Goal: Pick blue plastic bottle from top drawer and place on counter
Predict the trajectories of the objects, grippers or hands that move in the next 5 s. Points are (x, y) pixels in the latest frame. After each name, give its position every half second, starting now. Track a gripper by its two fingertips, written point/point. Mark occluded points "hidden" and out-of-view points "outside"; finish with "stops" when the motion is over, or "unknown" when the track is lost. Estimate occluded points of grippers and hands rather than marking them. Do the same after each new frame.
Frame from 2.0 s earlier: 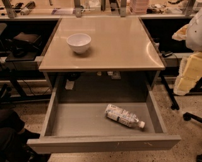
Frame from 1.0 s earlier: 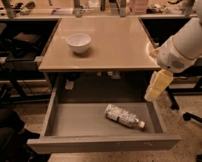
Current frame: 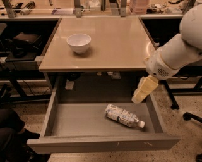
robot gripper with yellow padded fingers: (135, 101)/(144, 60) (117, 102)/(130, 71) (114, 105)/(128, 77) (113, 113)/(129, 85) (109, 127)/(126, 99) (106, 131)/(123, 103) (104, 130)/(121, 103) (102, 127)/(120, 102) (103, 122)/(117, 104) (105, 118)/(113, 106) (106, 116)/(114, 105)

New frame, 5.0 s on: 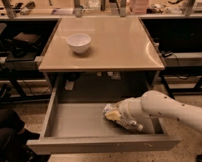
clear plastic bottle with blue-white label: (122, 117) (136, 97) (154, 76) (158, 56) (154, 47) (143, 41) (126, 34) (121, 35) (122, 39) (126, 45) (127, 47)
robot gripper with yellow padded fingers: (106, 116)/(114, 105) (118, 95)/(126, 85) (134, 72)/(141, 62) (138, 53)/(144, 43) (134, 44)/(140, 34) (125, 39)/(131, 29) (111, 34)/(117, 25) (106, 34)/(112, 26) (107, 38)/(113, 30) (112, 44)/(118, 36) (113, 46)/(119, 38)

